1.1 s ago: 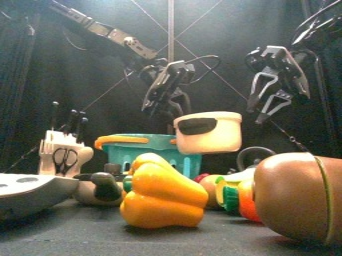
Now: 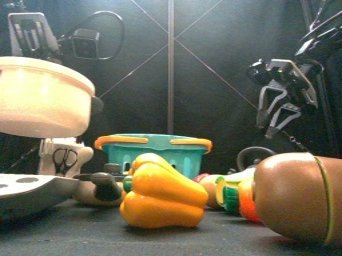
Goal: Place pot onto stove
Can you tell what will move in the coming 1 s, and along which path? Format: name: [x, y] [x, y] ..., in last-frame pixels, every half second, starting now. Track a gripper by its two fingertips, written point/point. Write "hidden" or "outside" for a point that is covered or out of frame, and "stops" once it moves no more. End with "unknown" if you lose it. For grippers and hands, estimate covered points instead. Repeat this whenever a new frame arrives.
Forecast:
cream pot with dark handles: [41, 97] [7, 100] [13, 144]
left gripper: [35, 92]/[45, 89] [6, 97]/[17, 94] [15, 134]/[33, 131]
right gripper: [260, 127]/[268, 138] [260, 136]/[269, 146] [260, 138]/[269, 148]

